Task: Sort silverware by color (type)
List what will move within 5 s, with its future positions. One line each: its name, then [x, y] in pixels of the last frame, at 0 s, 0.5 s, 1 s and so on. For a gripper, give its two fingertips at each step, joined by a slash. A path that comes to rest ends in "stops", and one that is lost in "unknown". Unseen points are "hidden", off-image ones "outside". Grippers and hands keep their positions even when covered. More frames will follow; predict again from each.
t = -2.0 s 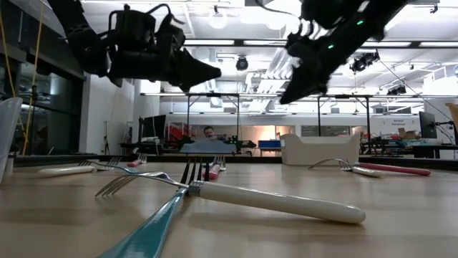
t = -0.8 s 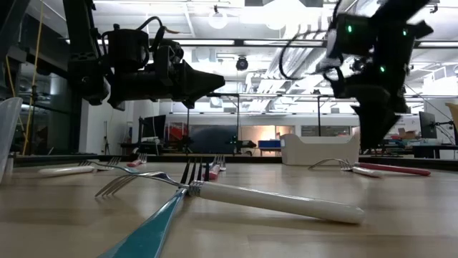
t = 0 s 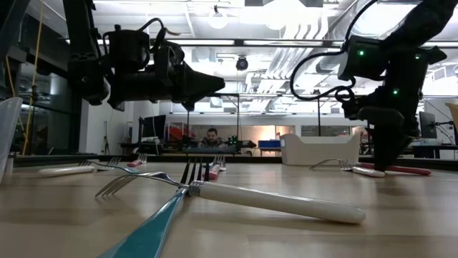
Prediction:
red-handled fork: [375, 167] [321, 117] [280, 83] [261, 65] [260, 60] [231, 57] [167, 48] [44, 12] [16, 56] hidden hidden
robot's left gripper: [224, 85]/[223, 82] [224, 85]/[224, 82] [243, 61]/[241, 52] [258, 52]/[258, 43] [261, 41]/[261, 40] [254, 35]/[254, 34] [187, 45]/[188, 43] [47, 4]/[48, 1] outside outside outside
robot's right gripper: [378, 175]/[380, 175] [312, 116]/[313, 117] [264, 79]/[265, 81] [260, 71]/[260, 72] [259, 69]/[260, 71] [262, 80]/[265, 84] [272, 100]/[272, 100] [275, 106]/[275, 106] stops

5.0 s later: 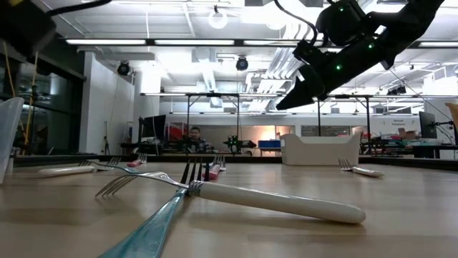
blue-handled fork: [114, 167] [114, 167] [114, 167] [114, 167] [114, 167] [114, 167] [115, 167] [120, 166] [126, 163] hidden hidden
robot's left gripper: outside [79, 58]/[78, 54] [187, 76]/[187, 76] [168, 97]/[168, 97] [160, 102]/[160, 102] [155, 112]/[155, 112] [153, 118]/[153, 118] [152, 120]/[152, 120] [152, 120]/[152, 120] [152, 120]/[152, 120] [154, 114]/[154, 114]
robot's right gripper: [276, 109]/[276, 109] [276, 110]/[276, 110] [274, 107]/[274, 107] [230, 98]/[233, 101] [166, 103]/[177, 111] [119, 135]/[133, 139] [99, 168]/[116, 169] [116, 174]/[118, 174] [148, 153]/[149, 153] [226, 116]/[226, 116] [407, 36]/[407, 36]

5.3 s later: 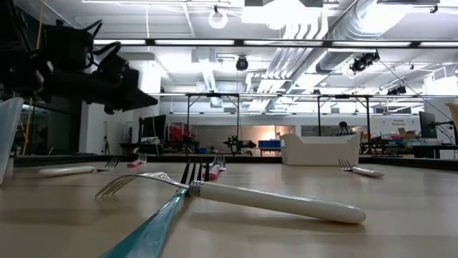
white-handled fork: [236, 196] [236, 196] [236, 196] [236, 196] [236, 196] [236, 196] [236, 196] [236, 197] [237, 192] [252, 155] [267, 118]
robot's right gripper: outside outside outside outside outside [296, 74]/[301, 83] [232, 137]/[244, 150] [198, 163]/[218, 168] [206, 176]/[223, 174] [225, 208]/[242, 200] [247, 183]/[248, 182]

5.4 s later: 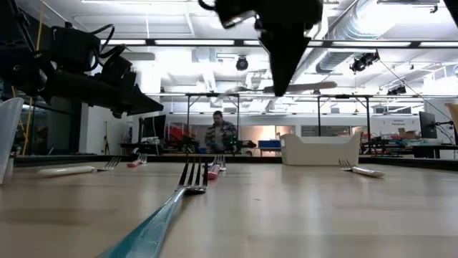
white-handled fork: [279, 89] [300, 109] [321, 130] [320, 143] hidden hidden hidden hidden hidden hidden hidden
red-handled fork: [215, 170] [215, 170] [215, 170] [215, 170] [215, 170] [215, 170] [215, 170] [212, 170] [208, 169] [194, 159] [140, 109]
robot's left gripper: [163, 107]/[163, 107] [162, 111]/[162, 111] [162, 113]/[162, 113] [162, 113]/[162, 113] [166, 116]/[166, 116] [181, 114]/[181, 114] [191, 123]/[193, 122] [202, 156]/[209, 154] [214, 161]/[223, 160] [206, 173]/[213, 174] [194, 169]/[195, 170]
robot's right gripper: [281, 96]/[280, 95] [309, 106]/[309, 106] [320, 131]/[320, 130] [320, 143]/[320, 143] [322, 142]/[322, 140] [294, 103]/[294, 103] [292, 77]/[292, 77] [295, 73]/[295, 73] [295, 73]/[295, 73] [293, 71]/[293, 71] [293, 71]/[293, 71]

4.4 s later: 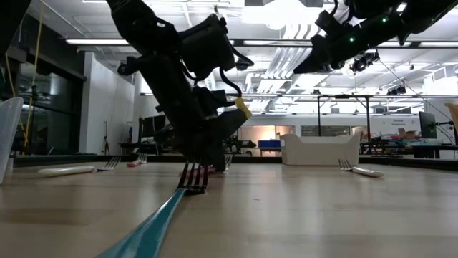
red-handled fork: [205, 169] [151, 119] [97, 68] [54, 28] hidden hidden hidden hidden hidden hidden hidden
robot's left gripper: [209, 172]/[217, 173] [199, 174]/[200, 174] [166, 111]/[166, 111] [59, 38]/[59, 38] outside outside outside [121, 50]/[121, 50] [206, 76]/[206, 76] [198, 83]/[198, 83] [200, 70]/[200, 70]

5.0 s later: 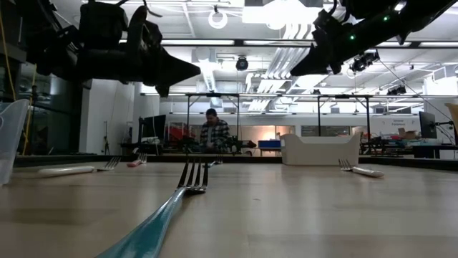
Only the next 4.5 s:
white-handled fork: [361, 171] [361, 171] [361, 171] [361, 171] [361, 171] [362, 171] [358, 162] [344, 138] [328, 118] [319, 130]
robot's left gripper: [200, 70]/[200, 70] [200, 72]/[200, 72] [200, 84]/[200, 84] [200, 85]/[200, 85] [200, 86]/[200, 86] [199, 88]/[199, 88] [199, 90]/[199, 90] stops
robot's right gripper: [290, 73]/[291, 74] [289, 94]/[293, 96] [308, 112]/[312, 113] [346, 136]/[354, 137] [349, 166]/[364, 165] [346, 175]/[357, 174] [350, 176]/[354, 176] [341, 158]/[341, 158] [315, 116]/[316, 116] [313, 137]/[313, 137]

